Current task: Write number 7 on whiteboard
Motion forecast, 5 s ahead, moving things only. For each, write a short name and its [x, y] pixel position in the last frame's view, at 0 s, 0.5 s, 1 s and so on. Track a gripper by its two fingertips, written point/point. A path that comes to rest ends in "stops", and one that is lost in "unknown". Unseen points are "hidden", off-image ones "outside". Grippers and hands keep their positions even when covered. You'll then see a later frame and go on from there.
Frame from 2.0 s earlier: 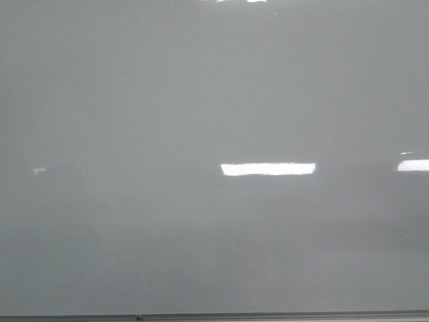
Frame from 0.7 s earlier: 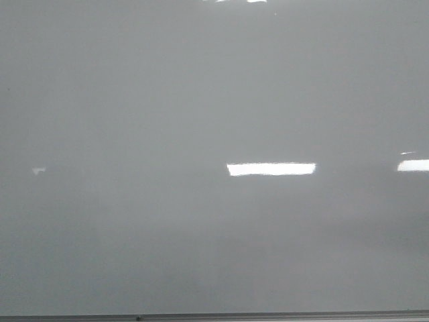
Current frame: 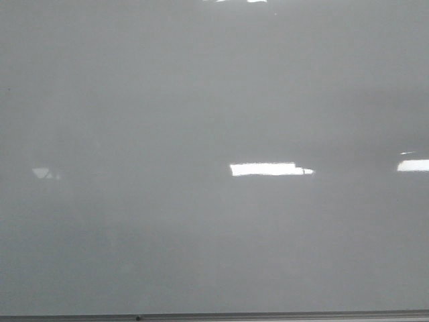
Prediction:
black whiteboard marker with taped red piece: hidden hidden hidden hidden hidden hidden [4, 52] [78, 33] [87, 40] [93, 42] [124, 35]
left gripper: outside outside outside outside outside outside outside [73, 81]/[59, 51] [82, 90]/[69, 55] [88, 92]/[75, 56] [94, 91]/[82, 54]
right gripper: outside outside outside outside outside outside outside outside [124, 27]/[161, 19] [132, 15]/[162, 7] [172, 13]/[190, 6]

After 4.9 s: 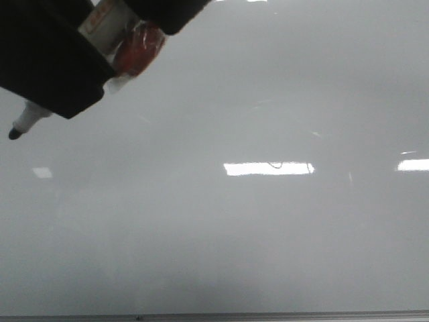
black whiteboard marker with taped red piece: [99, 40] [198, 20] [247, 36] [199, 54] [184, 101] [200, 138] [214, 177] [147, 144] [130, 50] [71, 72] [71, 76]
left gripper: [94, 91]/[82, 54] outside outside outside outside outside outside outside outside [88, 138]/[61, 97] [81, 140]/[56, 102]
right gripper: [153, 15]/[173, 5] [227, 10]/[239, 7] [267, 29]/[275, 33] [210, 41]/[218, 46] [192, 91]/[201, 94] [209, 127]/[218, 131] [224, 166]/[232, 170] [161, 130]/[172, 133] [160, 24]/[173, 20] [107, 35]/[127, 30] [108, 38]/[128, 33]

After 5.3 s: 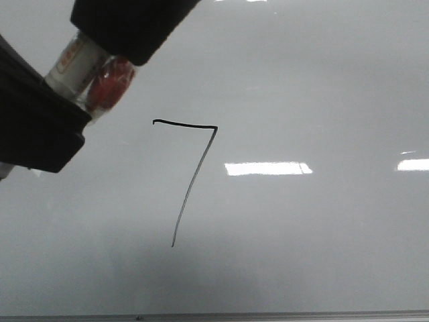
black whiteboard marker with taped red piece: [71, 78] [100, 136] [13, 101] hidden hidden hidden hidden hidden hidden hidden hidden
left gripper: [76, 141]/[54, 104] [84, 198]/[65, 174] [5, 142]/[0, 126] outside outside outside outside outside outside outside outside

